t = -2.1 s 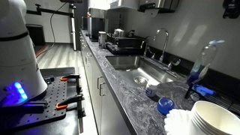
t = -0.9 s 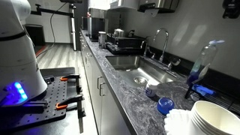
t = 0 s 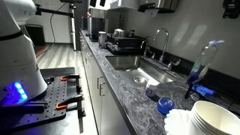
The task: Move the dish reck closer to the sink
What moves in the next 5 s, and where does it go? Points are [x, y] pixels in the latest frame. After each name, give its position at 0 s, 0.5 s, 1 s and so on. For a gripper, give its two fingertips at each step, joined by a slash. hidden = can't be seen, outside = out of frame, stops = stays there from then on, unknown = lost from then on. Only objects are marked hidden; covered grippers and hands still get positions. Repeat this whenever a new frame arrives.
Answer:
gripper: [94, 7]/[102, 6] [105, 16]/[114, 16] [112, 15]/[121, 16] [113, 16]/[120, 18] [133, 39]/[132, 35] [160, 50]/[152, 45] [166, 50]/[156, 45] [180, 57]/[164, 53] [195, 68]/[172, 67] [198, 75]/[174, 71] [200, 77]/[176, 72]

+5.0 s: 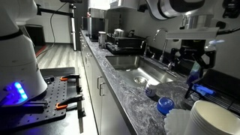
black wire dish rack: [217, 100] [217, 100] [217, 100] [220, 102] [222, 104] [222, 104] [212, 98] [200, 92] [196, 91] [195, 91] [193, 89]
gripper: [200, 77]/[176, 72] [199, 80]/[176, 74] [199, 82]/[177, 76] [198, 84]/[182, 80] [198, 86]/[194, 85] [203, 92]/[200, 91] [193, 84]/[190, 84] [182, 76]/[180, 75] [178, 75]/[176, 75] stops

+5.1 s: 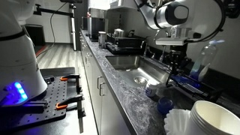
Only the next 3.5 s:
black wire dish rack: [192, 89] [188, 88] [184, 88] [185, 89] [187, 90] [185, 90] stops
gripper: [176, 75]/[173, 74] [173, 74]/[171, 74] [167, 74]/[165, 73] [169, 75]/[167, 75] [169, 76]/[167, 75] [167, 76]/[165, 75] [166, 76]/[164, 75] [169, 76]/[161, 73]

